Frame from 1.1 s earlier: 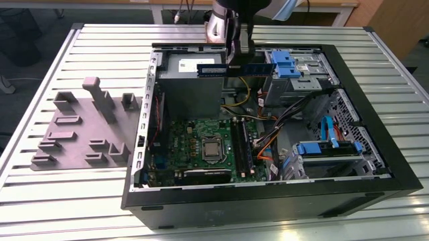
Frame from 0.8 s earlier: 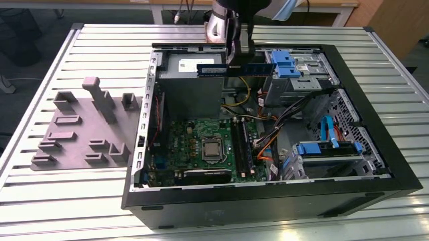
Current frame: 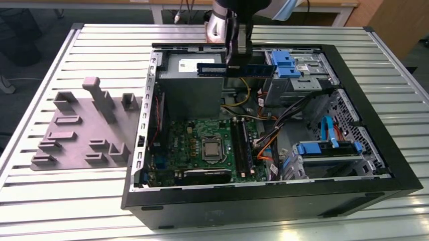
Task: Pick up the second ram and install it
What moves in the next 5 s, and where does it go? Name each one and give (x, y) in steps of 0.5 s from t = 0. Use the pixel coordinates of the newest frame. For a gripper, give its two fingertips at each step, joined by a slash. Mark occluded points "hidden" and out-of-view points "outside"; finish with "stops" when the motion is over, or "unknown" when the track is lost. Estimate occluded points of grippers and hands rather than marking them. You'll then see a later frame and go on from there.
blue RAM stick: (236, 70) (236, 71) (236, 72) (235, 73) (235, 73) (235, 74) (235, 75) (235, 75) (234, 77) stops

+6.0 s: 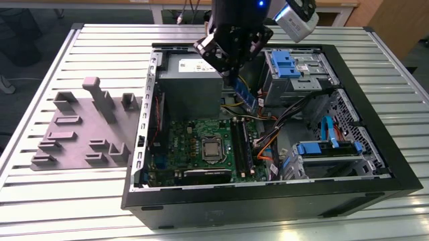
blue RAM stick: (233, 81) (233, 82) (232, 83) (232, 84) (232, 85) (231, 86) (231, 87) (232, 89) (234, 91) (237, 94) (239, 97)
gripper: (230, 87)/(228, 87) (230, 88)/(228, 88) (230, 88)/(228, 89) (230, 89)/(227, 90) (230, 90)/(227, 90) (230, 91)/(227, 91) (229, 92)/(227, 92) (231, 94)/(229, 94) (233, 96)/(231, 95) (236, 97)/(234, 97) (238, 99)/(236, 99)

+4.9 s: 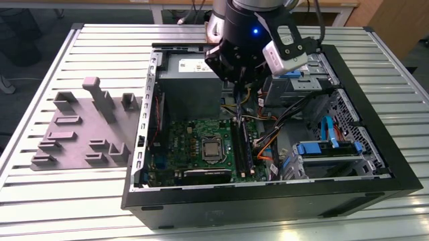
blue RAM stick: (239, 96) (238, 100) (238, 103) (238, 103) (238, 103) (238, 104) (237, 106) (237, 109) (237, 111) (238, 114) (238, 117)
gripper: (238, 98)/(236, 98) (238, 101)/(236, 101) (237, 104)/(235, 104) (237, 104)/(235, 104) (237, 104)/(235, 104) (237, 104)/(235, 104) (237, 106)/(235, 106) (236, 109)/(234, 109) (236, 111)/(234, 111) (236, 113)/(235, 113) (237, 116)/(235, 116)

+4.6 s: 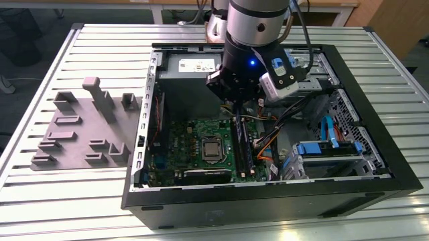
blue RAM stick: (238, 114) (238, 117) (239, 120) (239, 123) (239, 125) (239, 126) (239, 126) (239, 126) (239, 127) (239, 130) (239, 132)
gripper: (236, 114)/(235, 114) (237, 116)/(235, 116) (237, 119)/(235, 119) (238, 122)/(236, 122) (237, 124)/(236, 124) (237, 125)/(235, 125) (237, 125)/(235, 125) (237, 125)/(235, 125) (237, 125)/(235, 125) (237, 128)/(235, 128) (237, 130)/(235, 130)

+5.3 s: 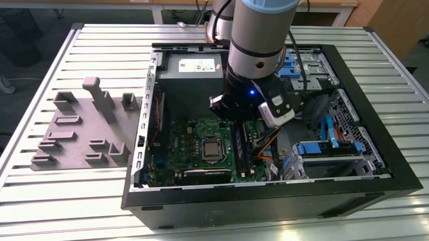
blue RAM stick: (239, 133) (239, 134) (239, 136) (239, 138) (239, 140) (239, 141) stops
gripper: (237, 130)/(235, 130) (237, 132)/(235, 132) (237, 134)/(235, 134) (237, 136)/(235, 136) (237, 138)/(235, 138) (237, 139)/(236, 139) stops

